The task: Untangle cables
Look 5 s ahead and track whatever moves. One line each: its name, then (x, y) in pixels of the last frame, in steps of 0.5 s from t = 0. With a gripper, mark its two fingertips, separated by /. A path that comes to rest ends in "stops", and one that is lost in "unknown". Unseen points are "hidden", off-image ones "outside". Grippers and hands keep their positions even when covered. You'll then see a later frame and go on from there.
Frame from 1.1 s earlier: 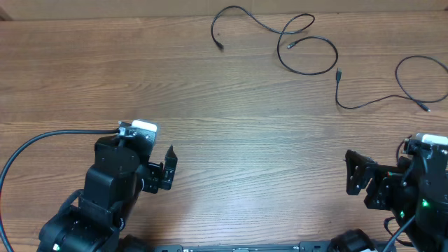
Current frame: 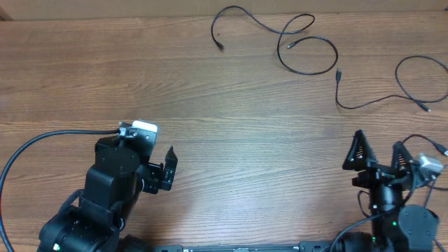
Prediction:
robot's left gripper: (127, 137)/(171, 149) (127, 137)/(171, 149) (127, 137)/(171, 149) (127, 137)/(171, 149) (127, 137)/(171, 149) (127, 137)/(171, 149) (127, 137)/(171, 149) (114, 132)/(159, 141) (128, 130)/(168, 145) (135, 142)/(172, 155) (127, 143)/(165, 152)
robot's right gripper: (357, 134)/(395, 144) (344, 140)/(378, 150) (340, 137)/(373, 145) stops

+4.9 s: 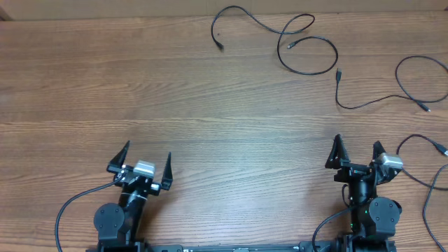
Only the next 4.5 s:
robot's left gripper: (131, 142)/(168, 153) (116, 146)/(155, 148) (106, 151)/(144, 145) stops

